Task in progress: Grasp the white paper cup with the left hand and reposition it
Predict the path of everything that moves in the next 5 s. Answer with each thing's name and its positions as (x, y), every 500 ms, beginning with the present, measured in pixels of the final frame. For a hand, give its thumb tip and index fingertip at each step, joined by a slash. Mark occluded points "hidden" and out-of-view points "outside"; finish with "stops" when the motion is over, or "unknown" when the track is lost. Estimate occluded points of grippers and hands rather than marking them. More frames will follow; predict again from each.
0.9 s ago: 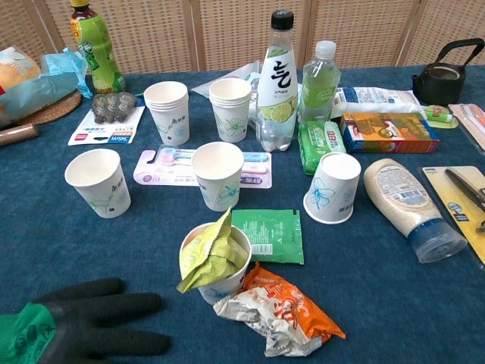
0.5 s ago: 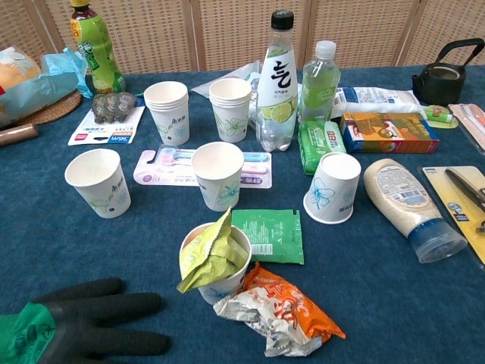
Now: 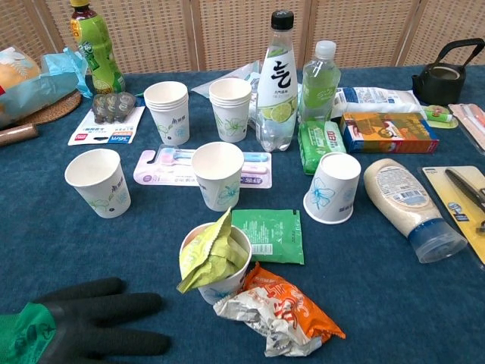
white paper cup with leaf print: (99, 183) (99, 183) (99, 183) (102, 183) (89, 173) (91, 173) (114, 188) (127, 200) stops
left five-fingered robot hand: outside (41, 198)/(78, 125) (69, 196)/(102, 126) (87, 188)/(112, 138) (75, 177)/(109, 132) (74, 180)/(119, 143) (88, 194)/(147, 153) (98, 197)/(158, 145) (82, 207)/(134, 150) (77, 217)/(124, 159) (93, 215)/(131, 169)

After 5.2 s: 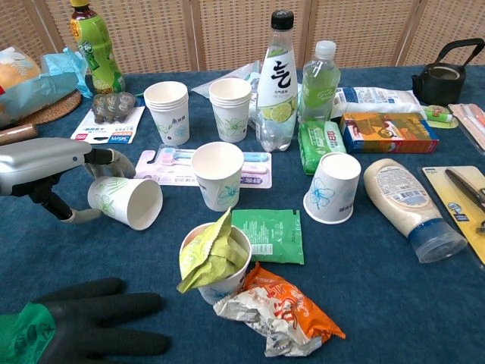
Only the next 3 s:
white paper cup with leaf print: (127, 202) (113, 185) (77, 155) (95, 167) (112, 184) (118, 199) (118, 199)
left five-fingered robot hand: (100, 213)/(133, 175) (89, 193)/(117, 162) (50, 158)/(89, 132) (70, 164)/(116, 149) (83, 166)/(145, 149) (70, 159)/(141, 120) (48, 152)/(108, 95)

